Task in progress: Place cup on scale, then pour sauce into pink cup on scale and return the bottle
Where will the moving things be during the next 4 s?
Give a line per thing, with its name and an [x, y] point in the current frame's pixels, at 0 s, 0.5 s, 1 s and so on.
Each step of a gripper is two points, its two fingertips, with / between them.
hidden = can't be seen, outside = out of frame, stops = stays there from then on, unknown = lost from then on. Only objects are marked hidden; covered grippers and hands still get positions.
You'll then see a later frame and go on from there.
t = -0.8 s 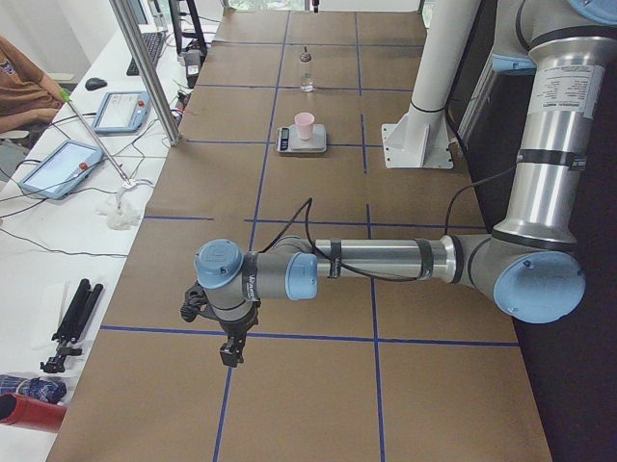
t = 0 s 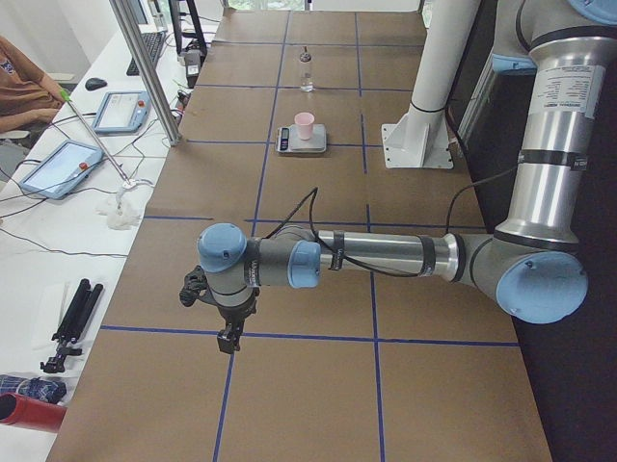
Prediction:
robot's left gripper: [236, 348]/[252, 314] [240, 336]/[255, 302] stops

